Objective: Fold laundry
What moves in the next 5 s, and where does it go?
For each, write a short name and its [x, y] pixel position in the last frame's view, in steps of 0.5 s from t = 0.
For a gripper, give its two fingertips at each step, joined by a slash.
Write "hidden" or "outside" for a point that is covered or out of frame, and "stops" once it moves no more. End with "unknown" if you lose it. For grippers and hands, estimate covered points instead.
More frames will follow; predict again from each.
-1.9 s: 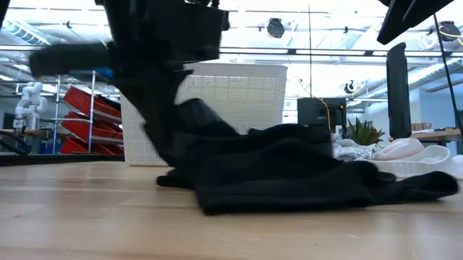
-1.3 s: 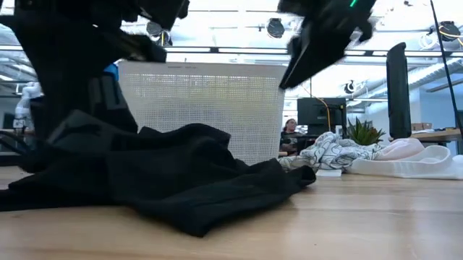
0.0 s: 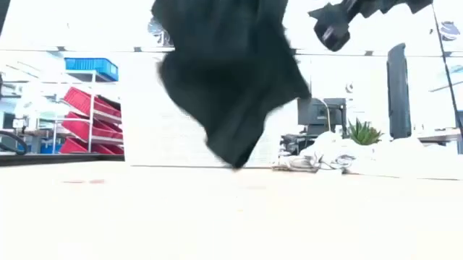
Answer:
black boxer briefs: [230, 65] [253, 94] [217, 184] [215, 183] [212, 182] [200, 164] [227, 128] [267, 109] [276, 116] [277, 115] [277, 110]
robot's right gripper: outside/[305, 20] outside/[330, 22] [248, 75]/[245, 93] [225, 141]/[224, 157] [206, 123]/[207, 143] [199, 148]/[199, 148] [263, 55]/[263, 55] [294, 49]/[294, 49] [289, 16]/[289, 16] [302, 5]/[298, 13] outside/[286, 37]

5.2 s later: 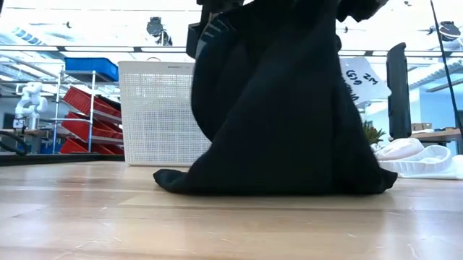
black boxer briefs: [276, 108] [273, 119] [264, 101] [252, 61] [203, 87] [223, 134] [258, 160] [299, 153] [310, 155] stops
robot's left gripper: outside [282, 6]/outside outside outside outside outside outside outside outside outside outside
robot's right gripper: outside/[275, 48] [275, 39]/[274, 43] [281, 38]/[281, 38] outside outside [271, 100]/[271, 100] [302, 61]/[301, 62] [298, 92]/[298, 91] [310, 145]/[309, 144] [319, 164]/[312, 151] [317, 187]/[317, 177]

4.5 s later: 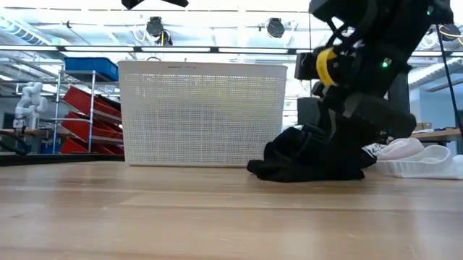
black boxer briefs: [311, 156] [310, 155] [299, 130] [249, 26] [206, 30] [184, 72] hidden hidden hidden hidden hidden
robot's left gripper: outside outside outside outside outside outside outside outside outside outside [191, 16]/[195, 8]
robot's right gripper: [319, 164]/[312, 151] [317, 187]/[317, 177] [314, 166]/[314, 166] [254, 4]/[254, 5] outside [183, 92]/[184, 92] [184, 121]/[190, 122] [188, 69]/[199, 73] [250, 8]/[256, 23] outside/[306, 15] [354, 103]/[359, 103]

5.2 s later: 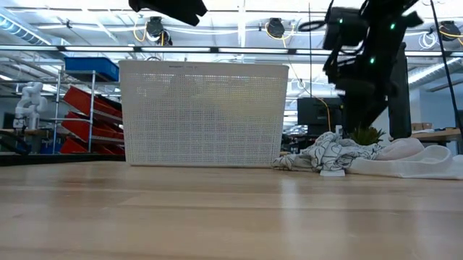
white leaf-print cloth: [331, 155] [331, 155] [338, 131] [345, 108] [367, 72] [402, 78] [392, 145] [388, 170] stops
robot's left gripper: [199, 14]/[206, 4] [211, 13]/[218, 1] [211, 15]/[219, 2] [211, 15]/[218, 2] [213, 18]/[220, 6] [200, 26]/[206, 16] [201, 26]/[207, 16] [208, 23]/[215, 12] [213, 30]/[220, 18] [289, 59]/[304, 36] [311, 169]/[330, 159]
robot's right gripper: [350, 131]/[363, 128] [340, 140]/[351, 137] [345, 157]/[346, 155] [346, 95]/[346, 95] outside outside [415, 12]/[414, 13] outside/[448, 24] [354, 60]/[348, 71] [416, 152]/[404, 157] [400, 148]/[389, 153]

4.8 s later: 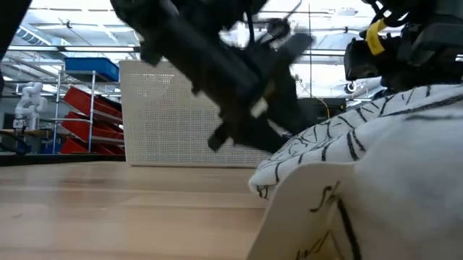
white leaf-print cloth: [387, 173] [385, 169] [376, 159] [257, 88] [268, 76] [257, 99] [247, 122] [240, 144] [247, 158] [250, 164] [273, 164]
robot's left gripper: [300, 144]/[320, 131] [307, 191]/[319, 192] [268, 76]/[268, 76] outside outside [88, 57]/[88, 57] [126, 30]/[126, 30] [161, 72]/[161, 72] [149, 95]/[151, 94] [143, 92]/[147, 93] [133, 82]/[136, 82]
robot's right gripper: [403, 151]/[393, 155] [395, 148]/[384, 152] [373, 133]/[372, 133] outside outside outside [408, 55]/[408, 55] [329, 110]/[329, 110] [327, 138]/[326, 139] [335, 168]/[333, 163] [362, 172]/[362, 171]

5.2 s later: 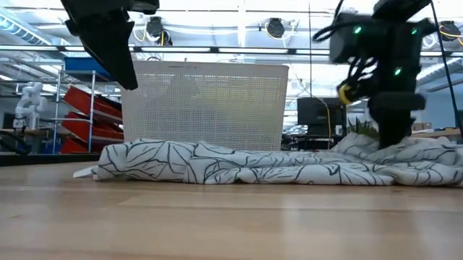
white leaf-print cloth: [289, 163] [307, 155] [320, 146] [287, 140] [244, 135] [197, 149] [187, 153] [187, 153] [177, 153] [165, 152] [163, 152]
robot's left gripper: [131, 80]/[134, 80] [270, 22]/outside [287, 143]/[302, 140] [276, 148]/[288, 146] [193, 33]/[201, 29] outside outside stops
robot's right gripper: [382, 159]/[382, 159] [374, 121]/[374, 121] [374, 108]/[374, 109] [325, 58]/[325, 58] [271, 53]/[271, 53] [181, 59]/[186, 72] [220, 75]/[231, 98] [256, 125]/[257, 126] [211, 129]/[211, 129] [208, 111]/[208, 111] [248, 127]/[248, 127]

